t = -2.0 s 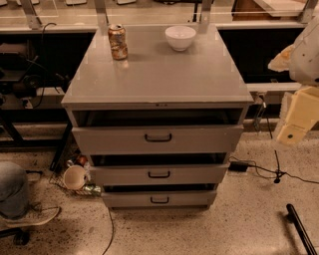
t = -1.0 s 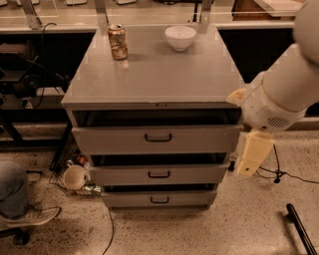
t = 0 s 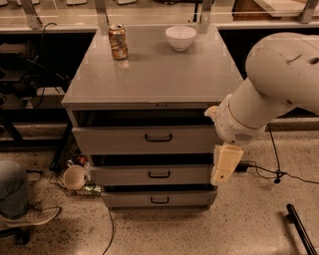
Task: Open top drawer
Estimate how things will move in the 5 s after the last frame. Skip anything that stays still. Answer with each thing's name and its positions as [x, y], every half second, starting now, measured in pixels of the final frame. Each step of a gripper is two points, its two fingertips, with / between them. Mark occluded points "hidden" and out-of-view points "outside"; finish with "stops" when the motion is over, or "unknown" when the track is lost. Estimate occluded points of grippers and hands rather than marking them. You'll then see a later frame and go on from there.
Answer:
grey drawer with black handle: [158, 131] [158, 131] [158, 131] [158, 131] [158, 131] [158, 131] [159, 136] [158, 144] [158, 146] stops
robot gripper with yellow fingers: [205, 114]/[216, 184] [207, 117]/[215, 182] [210, 118]/[215, 176] [213, 116]/[215, 170] [212, 116]/[212, 166] [211, 122]/[209, 162] [213, 138]/[211, 155] [212, 149]/[211, 163] [212, 153]/[211, 166] [212, 154]/[211, 169] [212, 155]/[212, 170]

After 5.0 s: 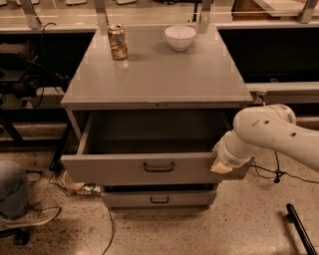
grey drawer with black handle: [159, 148] [159, 148] [159, 148] [159, 149] [159, 150] [159, 151] [159, 152] [159, 152] [159, 152] [159, 153] [159, 160]
robot gripper with yellow fingers: [212, 155]/[212, 170] [212, 155]/[212, 170] [212, 155]/[212, 170] [212, 156]/[212, 171] [213, 157]/[212, 173] [216, 148]/[215, 183] [218, 139]/[217, 194] [214, 145]/[217, 195] [210, 151]/[216, 196] [208, 158]/[215, 194] [214, 171]/[218, 196]

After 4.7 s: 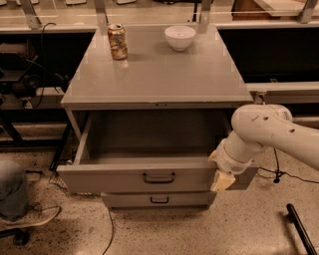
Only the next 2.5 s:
grey drawer with black handle: [159, 154] [159, 162] [159, 164] [159, 166] stops
robot gripper with yellow fingers: [209, 160]/[213, 190] [217, 176]/[221, 198] [219, 179]/[222, 199] [222, 183]/[225, 203] [226, 176]/[231, 211] [231, 164]/[239, 221]

